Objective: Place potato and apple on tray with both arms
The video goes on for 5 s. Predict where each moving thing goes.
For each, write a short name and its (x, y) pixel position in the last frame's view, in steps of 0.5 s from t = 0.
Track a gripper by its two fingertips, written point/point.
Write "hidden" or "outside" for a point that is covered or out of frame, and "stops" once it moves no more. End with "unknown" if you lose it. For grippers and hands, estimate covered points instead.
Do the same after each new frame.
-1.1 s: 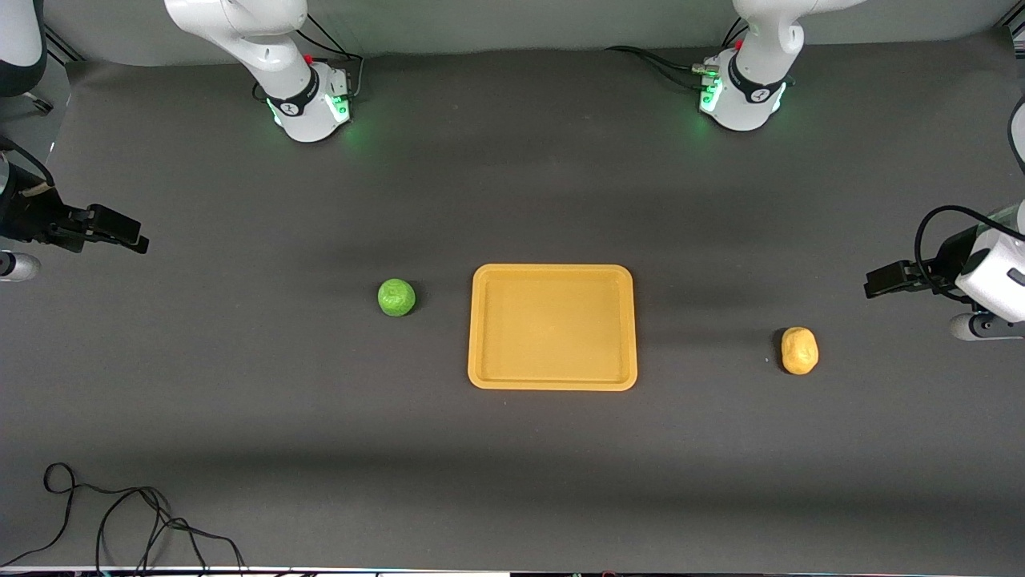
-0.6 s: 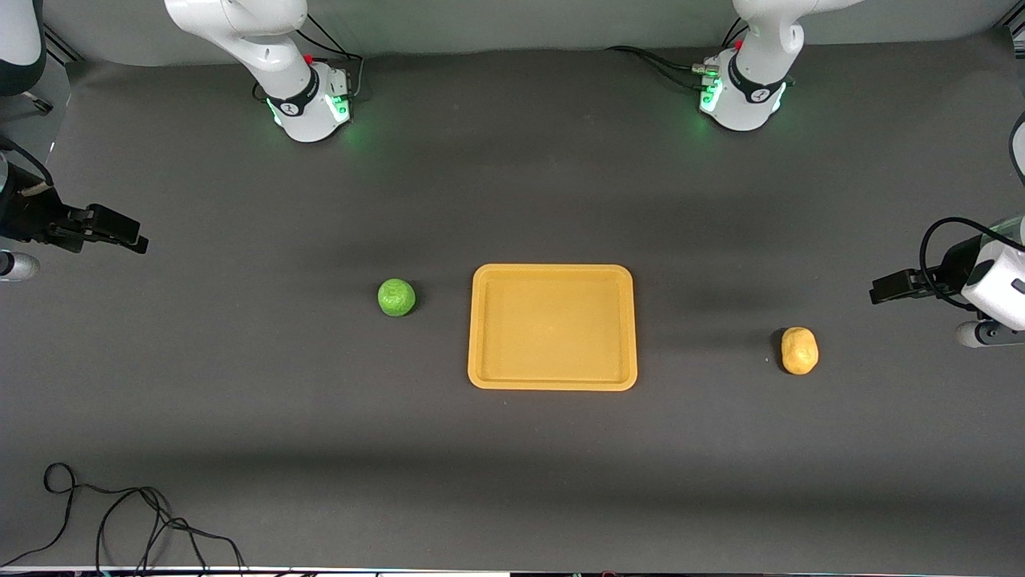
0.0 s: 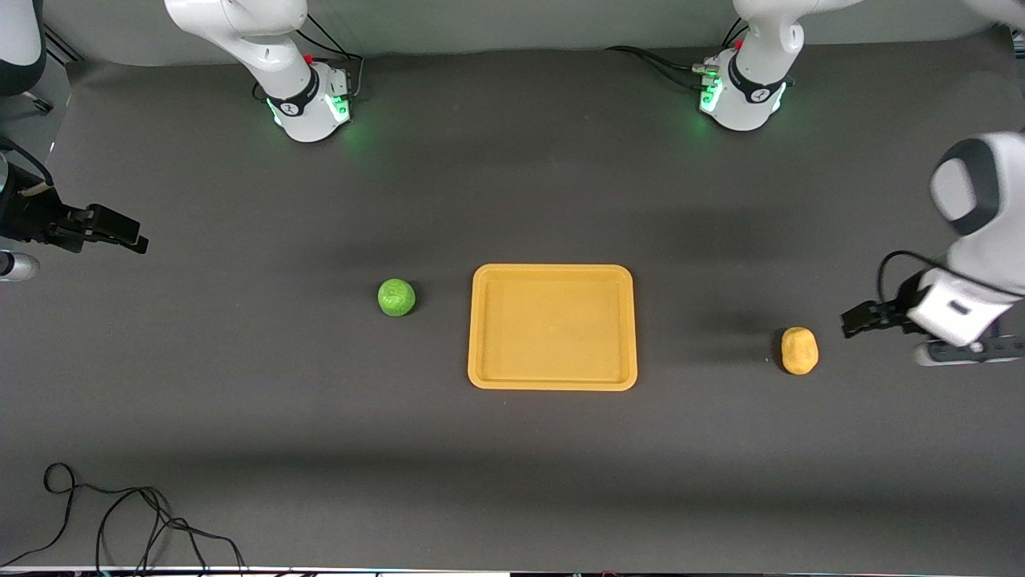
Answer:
yellow potato: (799, 349) (799, 349) (804, 351) (767, 358) (694, 363) (621, 339) (607, 332) stops
robot's left gripper: (847, 333)/(901, 328) (803, 349)/(849, 346) (788, 349)/(822, 347) (774, 363)/(800, 359) (675, 361)/(702, 357) (606, 338)/(633, 334) (593, 332)/(619, 328) (593, 332)/(622, 328) (608, 349)/(651, 340) (762, 320)/(818, 309) (859, 280)/(924, 278)
robot's right gripper: (84, 247)/(143, 248) (86, 248)/(145, 249) (87, 248)/(146, 249) (87, 248)/(146, 249) (87, 248)/(146, 249) (109, 252)/(168, 253) (261, 225)/(319, 230) (325, 250)/(375, 254) (358, 282)/(399, 286) (377, 295)/(415, 298) (379, 306)/(411, 309)

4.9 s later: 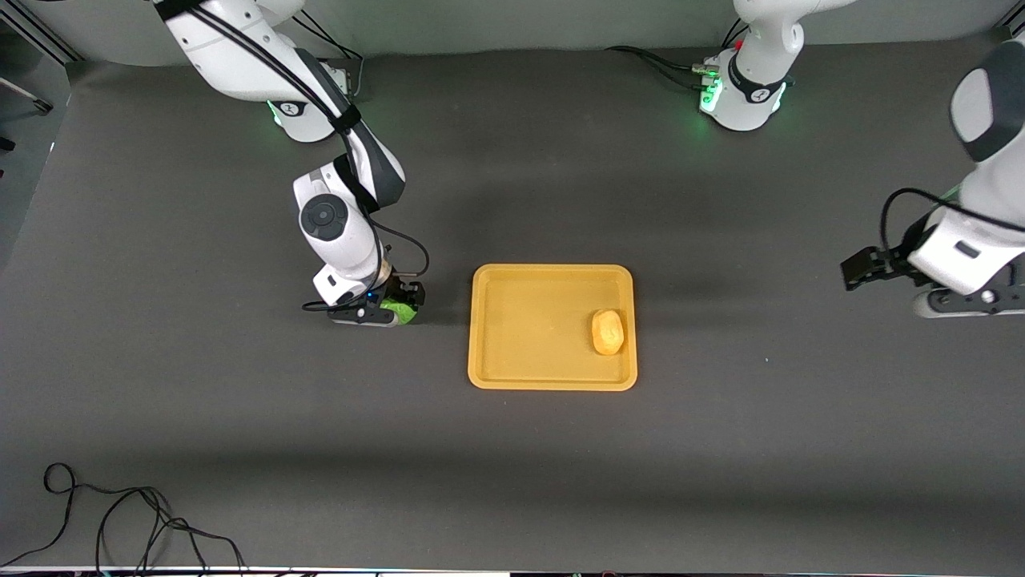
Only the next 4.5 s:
green apple: (397, 306) (369, 289) (453, 287) (538, 285) (552, 321) (545, 331) stops
robot's left gripper: (851, 284)/(915, 280) (870, 273)/(937, 276) (879, 267)/(945, 272) (877, 268)/(942, 271) (874, 269)/(939, 271) (871, 267)/(936, 269) (876, 267)/(939, 268) (882, 268)/(944, 268) (878, 270)/(939, 270) (861, 266)/(923, 268)
robot's right gripper: (383, 305)/(413, 308) (350, 284)/(389, 287) (415, 276)/(457, 281) (516, 284)/(553, 290) (527, 318)/(559, 322) (527, 328)/(559, 332) (524, 325)/(568, 332) (444, 273)/(500, 286) (247, 257)/(310, 257) (118, 242)/(178, 242)

